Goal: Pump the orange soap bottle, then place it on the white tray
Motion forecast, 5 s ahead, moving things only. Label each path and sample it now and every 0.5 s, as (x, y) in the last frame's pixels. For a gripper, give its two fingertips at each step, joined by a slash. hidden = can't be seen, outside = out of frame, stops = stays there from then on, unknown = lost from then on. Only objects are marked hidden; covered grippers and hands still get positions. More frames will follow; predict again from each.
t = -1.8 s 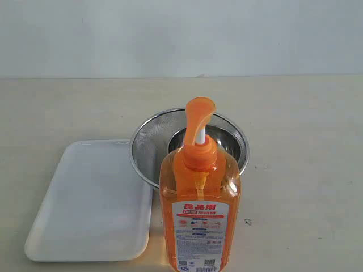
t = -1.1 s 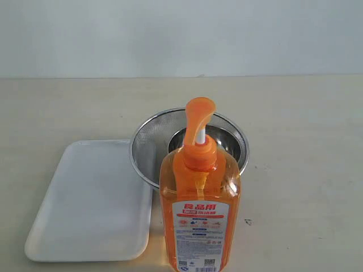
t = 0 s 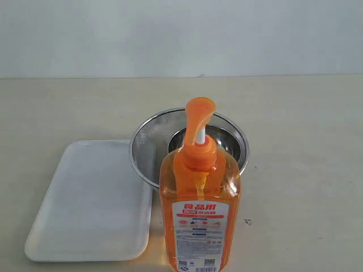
robot's right gripper: outside outside outside outside outside outside (280, 82)/(280, 82) (250, 155)/(251, 154) (238, 191)/(268, 137) (237, 195)/(267, 141) (213, 219)/(243, 152)

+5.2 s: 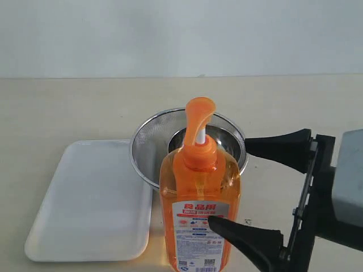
orange soap pump bottle: (200, 196) (200, 196) (200, 196) (200, 196) (196, 197) (197, 183) (216, 149) (283, 106) (312, 110) (297, 115) (292, 128)
robot's right gripper: (210, 219)/(244, 144) (201, 224)/(232, 153) (191, 221)/(219, 151) (185, 228)/(209, 160) (167, 229)/(190, 161) (170, 220)/(185, 177) (186, 169)/(209, 131) (259, 90)/(300, 61) (284, 105)/(326, 82) (272, 112)/(311, 95) (268, 126)/(303, 105)

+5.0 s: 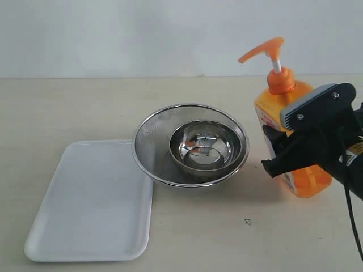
orange soap pump bottle: (292, 128) (290, 124) (285, 126) (285, 126) (284, 126) (286, 126) (283, 121) (281, 121) (280, 122) (283, 123) (285, 124)
robot's left gripper: outside outside outside outside outside outside (193, 28)/(195, 26) (230, 36)/(232, 35) (243, 45)/(245, 44) (244, 52)/(247, 52) (249, 58)/(251, 57)
robot's right gripper: (268, 126)/(303, 105) (267, 123)/(302, 101) (263, 127)/(296, 104) (263, 127)/(296, 103) (262, 127)/(295, 103) (265, 127)/(297, 102) (261, 121)/(291, 95) (260, 124)/(290, 98) (259, 126)/(288, 99) (257, 126)/(287, 99) (260, 126)/(290, 100)

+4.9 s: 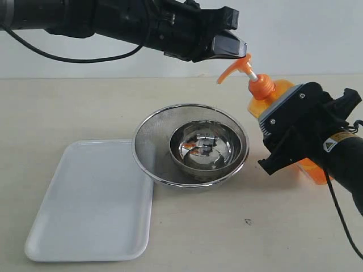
orange soap pump bottle: (285, 124) (285, 125) (274, 124) (274, 124) (284, 126) (276, 125) (276, 125) (276, 125) (277, 125) (281, 126) (287, 131)
robot's left gripper: (247, 58)/(250, 57) (248, 56)/(250, 56) (235, 48)/(237, 47) (229, 40)/(232, 40) (242, 88)/(245, 88) (243, 82)/(245, 82) (233, 44)/(235, 44) (216, 34)/(218, 34) (224, 50)/(226, 50) (240, 50)/(242, 50) (239, 59)/(242, 59)
robot's right gripper: (261, 126)/(290, 100) (260, 125)/(290, 99) (253, 125)/(282, 98) (253, 124)/(282, 98) (251, 123)/(281, 96) (250, 122)/(279, 96) (250, 123)/(280, 96) (250, 123)/(279, 96) (250, 123)/(280, 97) (252, 123)/(282, 97) (255, 126)/(284, 99)

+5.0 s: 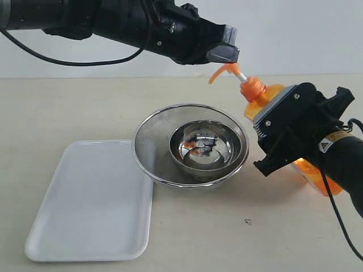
orange soap pump bottle: (287, 131) (287, 131) (285, 129) (286, 127) (291, 126) (293, 126) (288, 127) (287, 126) (287, 123) (288, 117) (293, 103)
robot's left gripper: (239, 59)/(242, 59) (241, 59)/(243, 59) (241, 51)/(243, 51) (171, 28)/(173, 28) (45, 42)/(47, 42) outside outside outside outside outside outside/(1, 167)
robot's right gripper: (255, 126)/(284, 99) (255, 126)/(284, 99) (255, 124)/(284, 98) (263, 109)/(300, 92) (280, 99)/(319, 99) (267, 106)/(307, 104) (260, 139)/(303, 137) (262, 122)/(307, 121) (260, 123)/(304, 121) (262, 122)/(300, 119) (270, 103)/(311, 99)

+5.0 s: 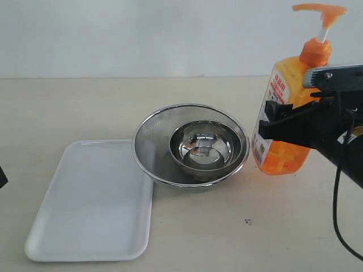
orange soap pump bottle: (293, 103) (294, 71) (271, 44) (155, 50) (64, 113) (87, 141) (88, 139) stops
robot's left gripper: outside/(1, 167) outside outside outside outside outside outside stops
robot's right gripper: (270, 103)/(311, 99) (290, 65)/(337, 60) (249, 34)/(298, 23) (101, 37)/(162, 13) (36, 122)/(84, 98) (67, 145)/(107, 125) (66, 143)/(109, 123) (62, 129)/(114, 110) (48, 104)/(107, 88) (51, 119)/(122, 101) (32, 125)/(112, 101)

